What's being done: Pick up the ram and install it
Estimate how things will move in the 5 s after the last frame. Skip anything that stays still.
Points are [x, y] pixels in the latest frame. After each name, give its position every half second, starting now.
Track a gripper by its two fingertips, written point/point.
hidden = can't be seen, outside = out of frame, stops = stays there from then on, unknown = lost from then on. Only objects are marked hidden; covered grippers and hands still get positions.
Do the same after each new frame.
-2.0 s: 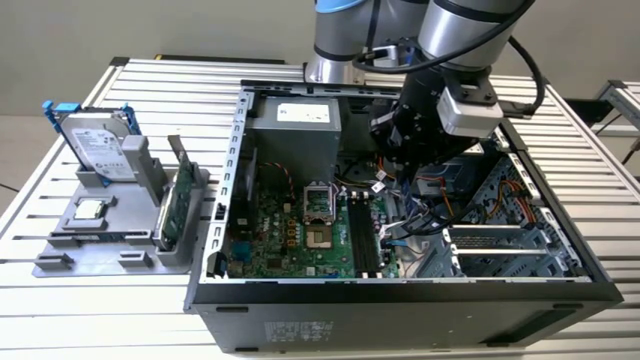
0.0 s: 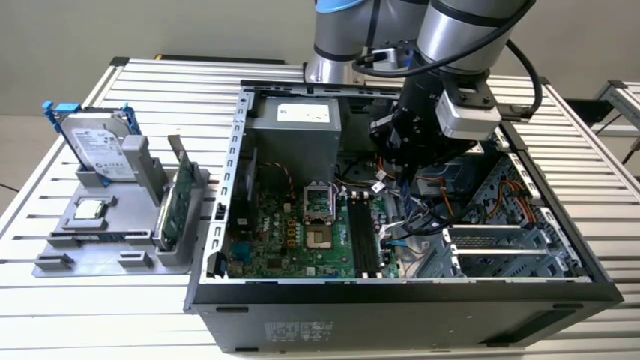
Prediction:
blue RAM stick: [405, 189] [405, 189] [404, 190] [404, 191] [404, 192] [402, 194] [401, 197] [400, 200] [399, 204] stops
gripper: [402, 182]/[402, 182] [402, 182]/[402, 182] [402, 183]/[402, 183] [402, 183]/[402, 183] [401, 184]/[401, 184] [401, 185]/[401, 185] [399, 187]/[399, 187] [396, 189]/[396, 189] [395, 193]/[395, 193] stops

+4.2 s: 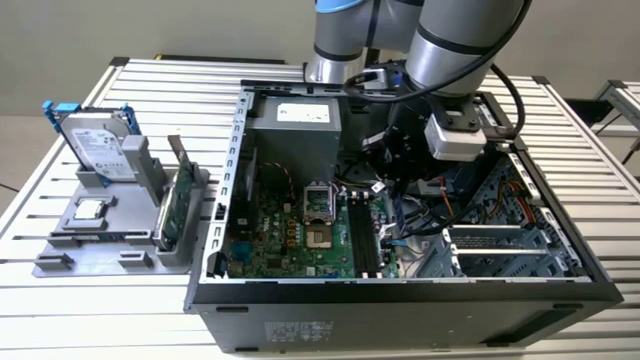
blue RAM stick: [398, 205] [397, 206] [396, 208] [396, 209] [394, 211] [393, 213] [392, 216] [390, 219] [389, 221] stops
gripper: [395, 194]/[395, 194] [393, 196]/[393, 196] [393, 197]/[393, 197] [392, 198]/[392, 198] [392, 201]/[392, 201] [391, 203]/[391, 203] [390, 206]/[390, 206] [389, 208]/[389, 208] [387, 210]/[387, 210] [385, 213]/[385, 213] [384, 215]/[384, 215]

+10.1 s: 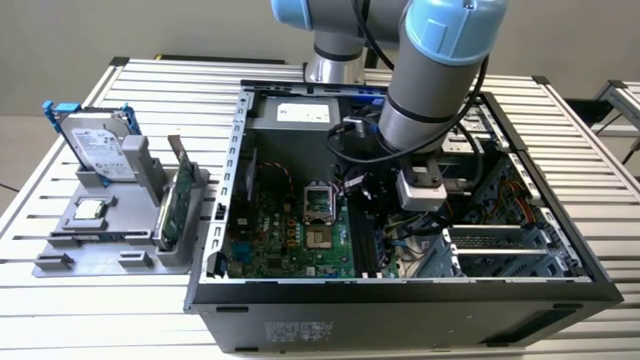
gripper: [376, 226]/[376, 226] [375, 227]/[375, 227] [375, 228]/[375, 228] [374, 228]/[374, 228] [374, 229]/[374, 229] [374, 229]/[374, 229] [373, 229]/[373, 229] [373, 230]/[373, 230] [373, 230]/[373, 230] [348, 224]/[402, 225] [348, 224]/[402, 225]

